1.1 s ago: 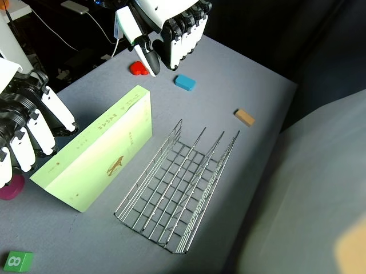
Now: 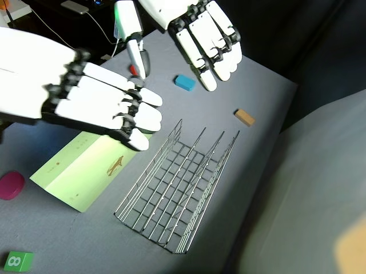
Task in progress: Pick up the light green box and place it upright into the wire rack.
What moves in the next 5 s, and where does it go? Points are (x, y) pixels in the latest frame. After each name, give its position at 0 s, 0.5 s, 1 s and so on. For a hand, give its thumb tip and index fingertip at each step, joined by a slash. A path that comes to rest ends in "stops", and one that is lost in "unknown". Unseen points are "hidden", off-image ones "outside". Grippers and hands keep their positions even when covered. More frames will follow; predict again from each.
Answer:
light green box: (98, 148) (98, 148) (98, 148) (98, 148) (97, 148) (91, 146) (89, 132) (112, 128) (140, 140) (147, 144) (155, 155)
left white robot hand: (71, 106)/(161, 103) (80, 110)/(168, 113) (86, 114)/(170, 120) (89, 118)/(157, 126) (92, 121)/(142, 127) (92, 115)/(127, 116) (81, 86)/(130, 92) (100, 71)/(160, 71) (125, 97)/(186, 89) (133, 109)/(184, 105) (148, 120)/(190, 120)
right white robot hand: (144, 78)/(212, 89) (165, 72)/(229, 80) (168, 72)/(227, 82) (180, 67)/(239, 76) (191, 61)/(249, 66) (194, 57)/(252, 62) (191, 58)/(249, 63) (190, 59)/(246, 64) (189, 58)/(246, 64) stops

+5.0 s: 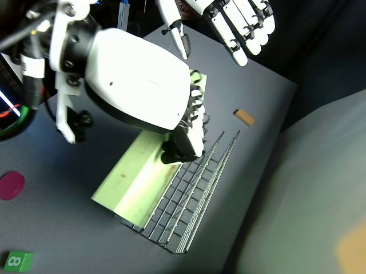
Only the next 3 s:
light green box: (155, 155) (162, 158) (158, 167) stops
left white robot hand: (148, 120)/(190, 120) (154, 130)/(194, 130) (152, 140)/(188, 140) (149, 139)/(196, 143) (140, 135)/(204, 143) (96, 141)/(193, 145) (22, 147)/(99, 148)
right white robot hand: (186, 58)/(244, 65) (175, 66)/(234, 77) (174, 65)/(233, 74) (170, 67)/(230, 76) (167, 68)/(227, 78) (162, 70)/(222, 81) (157, 74)/(208, 86)

